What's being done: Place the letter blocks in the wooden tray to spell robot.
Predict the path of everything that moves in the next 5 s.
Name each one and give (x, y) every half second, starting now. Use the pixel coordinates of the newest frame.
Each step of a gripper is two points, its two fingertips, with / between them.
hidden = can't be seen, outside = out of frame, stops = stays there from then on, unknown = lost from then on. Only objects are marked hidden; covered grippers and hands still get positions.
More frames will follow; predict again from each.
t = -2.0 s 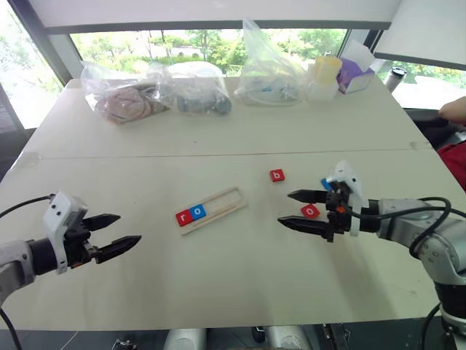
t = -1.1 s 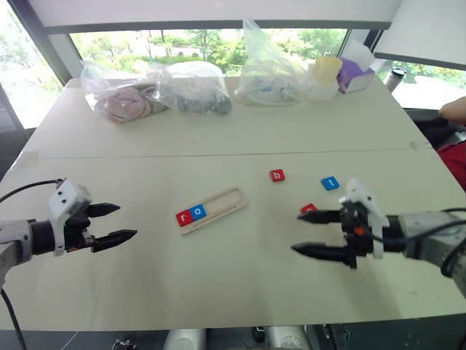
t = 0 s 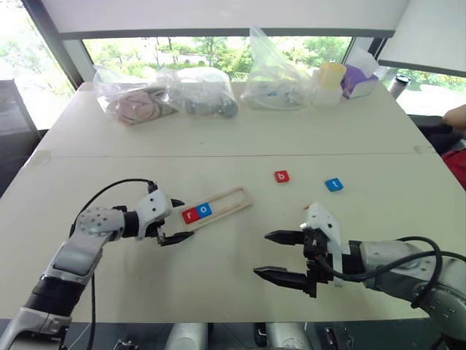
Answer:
wooden tray: (216, 209) (224, 212) (230, 213) (226, 214) (222, 214) stops
red letter r block: (190, 215) (196, 214) (203, 211) (198, 211) (194, 211) stops
blue letter o block: (204, 210) (210, 211) (217, 210) (213, 211) (210, 211) stops
red letter b block: (282, 176) (282, 176) (282, 176) (275, 176) (272, 175) (277, 166) (328, 204) (330, 222) (332, 226) stops
red letter o block: (314, 212) (315, 212) (315, 212) (307, 210) (305, 210) (304, 209) stops
blue letter t block: (334, 184) (335, 185) (335, 185) (327, 183) (325, 182) (323, 181) stops
left gripper: (185, 203)/(194, 233) (194, 203)/(196, 230) (202, 198)/(200, 227) (189, 193)/(188, 224) (157, 180)/(171, 206) (165, 176)/(181, 201) (199, 173)/(210, 200) (202, 179)/(212, 208) (205, 197)/(207, 234) (203, 203)/(205, 243) (203, 201)/(207, 240)
right gripper: (264, 236)/(253, 270) (272, 229)/(259, 257) (281, 227)/(265, 251) (289, 189)/(267, 206) (277, 164)/(257, 176) (282, 164)/(270, 168) (336, 203)/(320, 206) (360, 199)/(332, 203) (344, 203)/(328, 228) (333, 208)/(328, 240) (333, 213)/(329, 238)

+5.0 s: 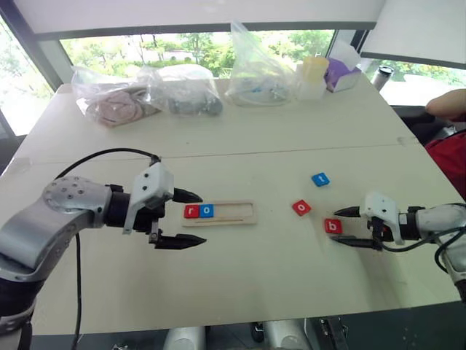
red letter b block: (333, 226) (289, 197) (223, 203) (223, 206) (219, 208) (219, 206) (218, 215) (221, 215) (214, 214) stops
red letter o block: (301, 208) (299, 207) (302, 208) (299, 207) hidden hidden hidden (302, 208) (293, 203) (293, 203) (301, 209)
blue letter t block: (320, 179) (317, 178) (321, 179) (318, 178) (318, 178) (318, 178) (317, 178) hidden (311, 176) stops
left gripper: (203, 201)/(207, 240) (154, 195)/(162, 227) (163, 203)/(173, 235) (166, 202)/(177, 233) (166, 199)/(178, 230) (166, 198)/(178, 229) (167, 198)/(178, 228) (175, 198)/(186, 230) (199, 191)/(210, 223) (198, 190)/(208, 220) (202, 190)/(211, 222)
right gripper: (333, 213)/(329, 238) (287, 189)/(285, 205) (219, 195)/(218, 211) (219, 197)/(218, 213) (216, 198)/(215, 216) (215, 191)/(214, 222) (213, 206)/(211, 238) (245, 149)/(228, 173) (300, 192)/(277, 208) (299, 198)/(285, 205) (309, 208)/(293, 211)

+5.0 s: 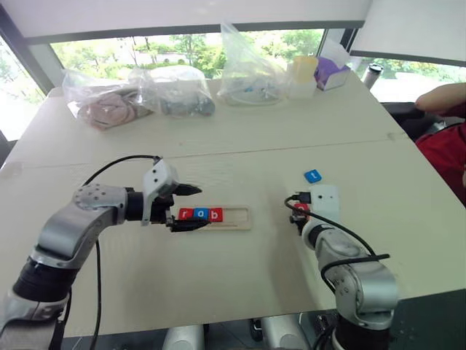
red letter o block: (301, 209) (301, 209) (301, 209) (301, 209) (235, 198) (233, 210) (230, 214) stops
left gripper: (202, 190)/(211, 222) (200, 196)/(209, 228) (196, 203)/(204, 236) (191, 208)/(198, 242) (173, 210)/(181, 243) (171, 211)/(181, 243) (174, 208)/(183, 239) (174, 207)/(184, 238) (175, 206)/(186, 237) (176, 205)/(186, 236) (178, 202)/(188, 233)
right gripper: (309, 208)/(293, 211) (308, 203)/(293, 214) (304, 201)/(296, 218) (299, 201)/(297, 218) (237, 190)/(235, 208) (234, 201)/(233, 218) (232, 205)/(230, 222) (227, 204)/(226, 224) (225, 197)/(223, 230) (229, 201)/(226, 232) (236, 189)/(229, 218)

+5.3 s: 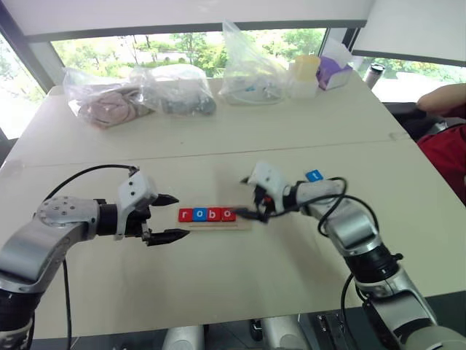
blue letter t block: (314, 176) (315, 176) (314, 175) (308, 186) (300, 204) (300, 206) (300, 206) (283, 204) (249, 206) (243, 210) (237, 214)
left gripper: (180, 201)/(190, 232) (203, 181)/(215, 211) (214, 174)/(227, 203) (214, 180)/(226, 208) (213, 186)/(223, 216) (206, 197)/(212, 231) (199, 205)/(203, 244) (191, 207)/(198, 244) (184, 209)/(191, 244) (184, 209)/(193, 243) (185, 207)/(194, 241)
right gripper: (240, 182)/(230, 210) (295, 163)/(275, 177) (320, 167)/(300, 174) (315, 182)/(299, 186) (316, 182)/(293, 187) (317, 170)/(296, 186) (296, 191)/(292, 217) (276, 195)/(276, 213) (243, 198)/(243, 215) (237, 203)/(236, 219) (231, 206)/(230, 222)

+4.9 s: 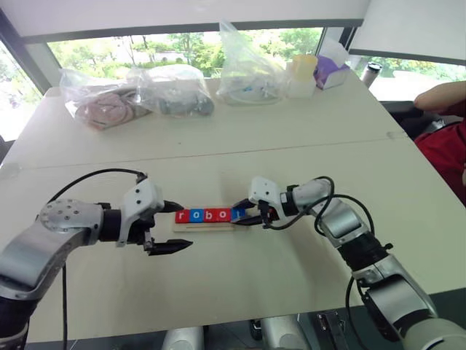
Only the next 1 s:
right gripper: (232, 206)/(231, 222) (230, 188)/(229, 217) (250, 180)/(244, 209)

